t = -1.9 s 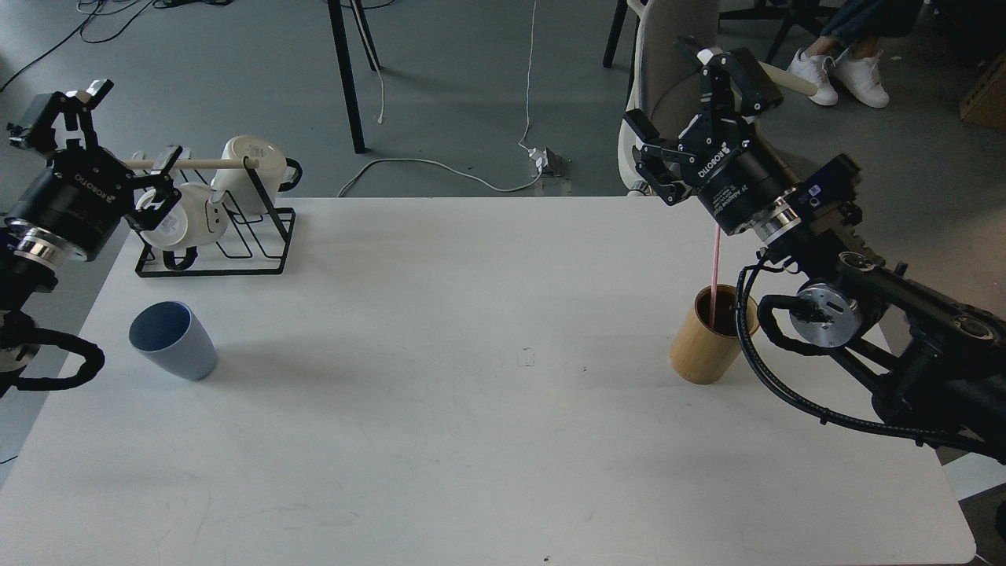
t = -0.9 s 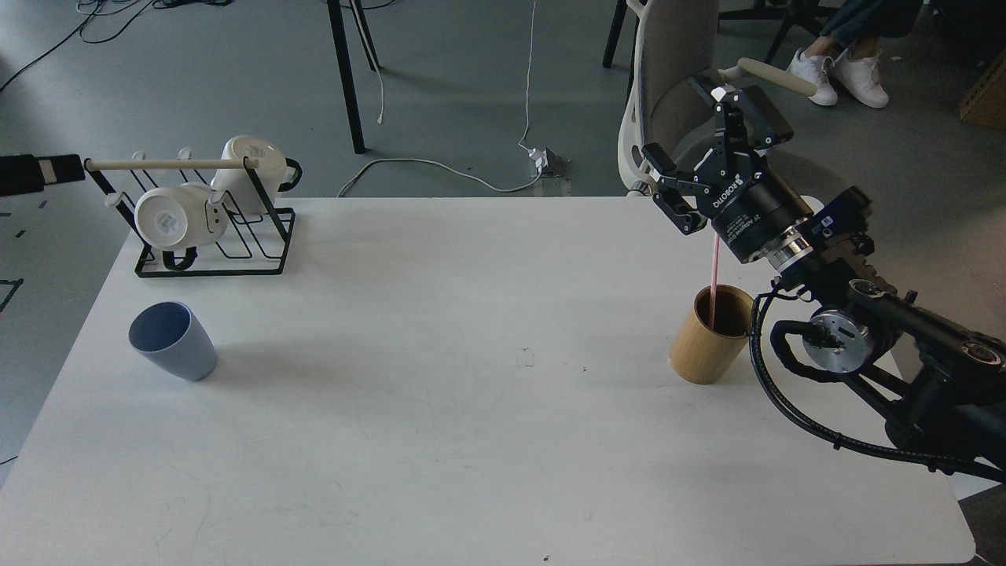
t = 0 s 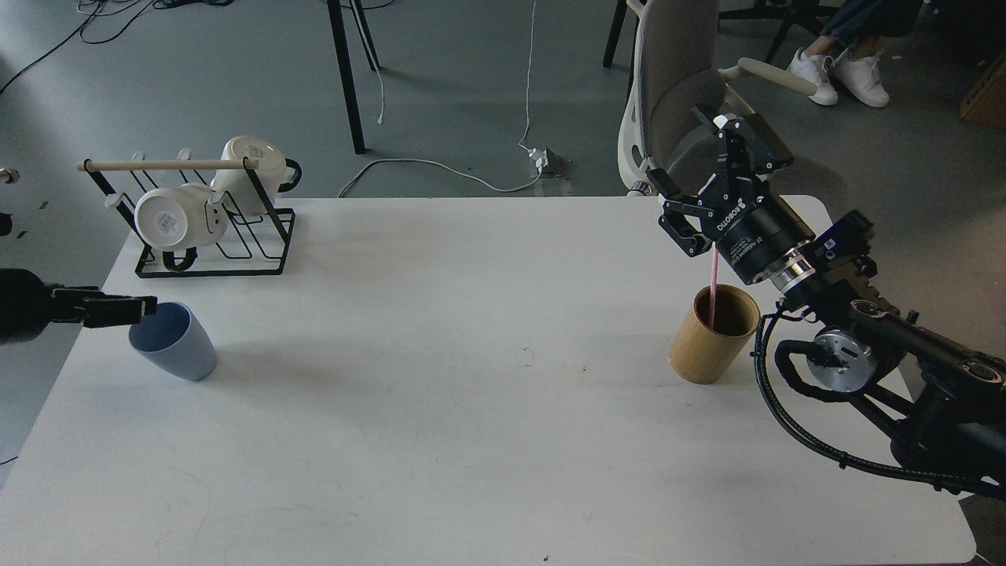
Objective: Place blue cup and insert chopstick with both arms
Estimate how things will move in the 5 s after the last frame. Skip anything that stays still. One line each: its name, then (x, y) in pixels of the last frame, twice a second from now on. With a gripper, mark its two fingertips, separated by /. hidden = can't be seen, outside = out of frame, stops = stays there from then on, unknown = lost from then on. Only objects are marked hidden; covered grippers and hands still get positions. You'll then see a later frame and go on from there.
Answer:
blue cup: (173, 340) (173, 340) (169, 334) (198, 312) (327, 271) (453, 284) (483, 326) (479, 341) stops
robot's left gripper: (147, 304)/(94, 295) (146, 320)/(100, 314) (130, 315)/(114, 312) (149, 310)/(149, 310) (303, 216)/(303, 216) (459, 255)/(459, 255) (477, 294)/(477, 293) (470, 312)/(467, 307) (468, 316)/(451, 292) (463, 254)/(428, 232) (348, 75)/(349, 125)
robot's right gripper: (694, 106)/(652, 167) (705, 109)/(663, 169) (706, 116)/(664, 175) (712, 123)/(671, 182) (788, 75)/(734, 134) (853, 60)/(791, 117) (855, 63)/(794, 120) (854, 69)/(794, 125) (856, 76)/(796, 132) (889, 27)/(840, 90) (781, 135)/(814, 146)

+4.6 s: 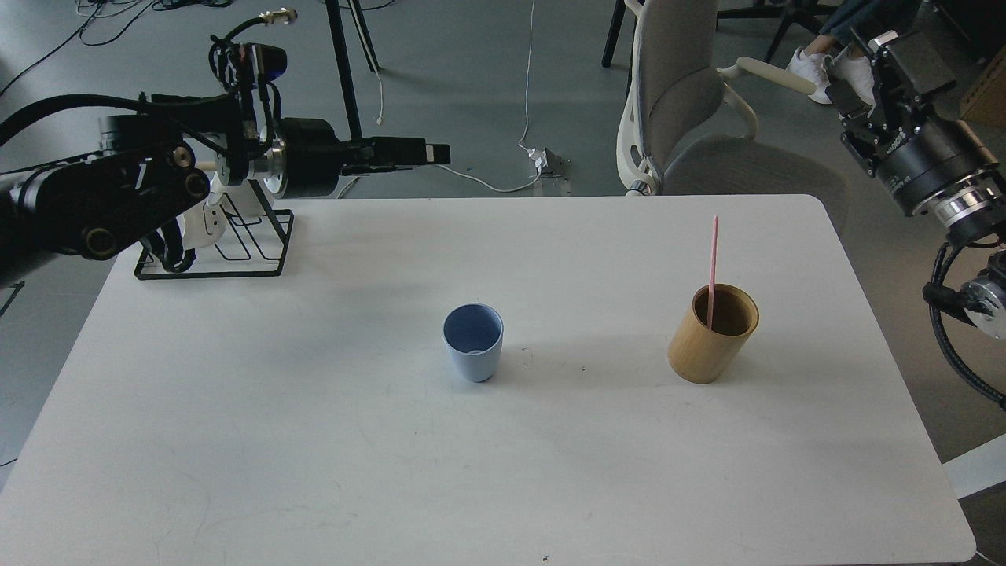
pink chopstick: (714, 288) (714, 288) (714, 288) (713, 288) (742, 244) (783, 186) (667, 132) (461, 192) (462, 218) (464, 236) (461, 260)
robot's left gripper: (442, 158)/(406, 164) (348, 92)/(354, 143) (348, 106)/(354, 158) (336, 95)/(349, 149) (319, 85)/(338, 142) (309, 92)/(331, 149) (272, 196)/(289, 247) (274, 210)/(290, 261) stops
robot's right gripper: (852, 25)/(830, 81) (772, 171)/(809, 177) (684, 238)/(711, 240) (690, 242)/(702, 242) (705, 234)/(706, 234) (798, 131)/(798, 131) (589, 46)/(590, 46) (431, 131)/(431, 131) (446, 168)/(446, 167) (436, 170)/(436, 170) (431, 199)/(437, 195)

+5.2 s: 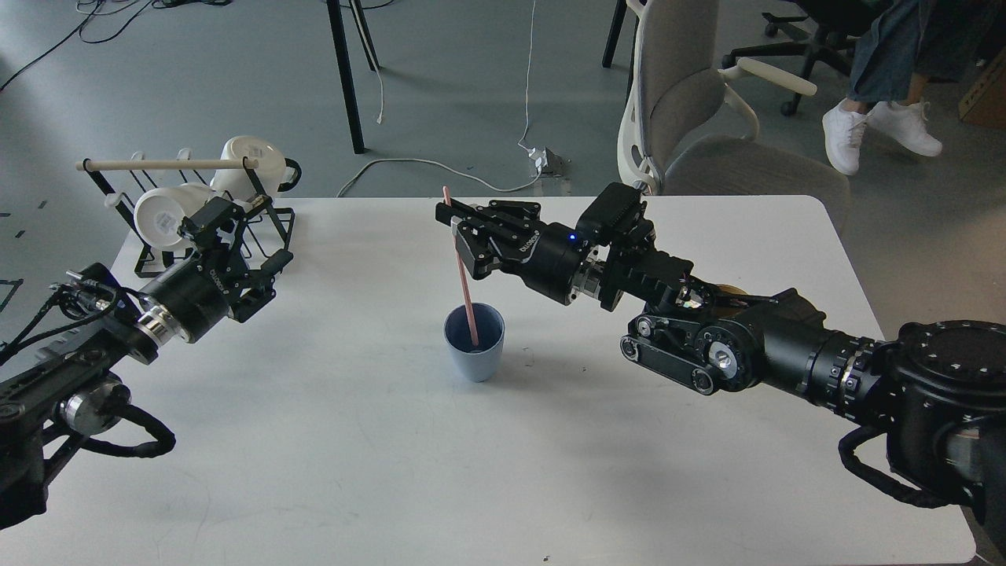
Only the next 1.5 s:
pink chopstick: (461, 269) (462, 296) stops
robot's left gripper: (269, 206)/(288, 257) (270, 203)/(288, 254) (232, 95)/(276, 153) (193, 122)/(239, 178)
robot's right gripper: (430, 215)/(448, 201) (433, 205)/(477, 181) (646, 16)/(649, 66) (719, 78)/(680, 139)

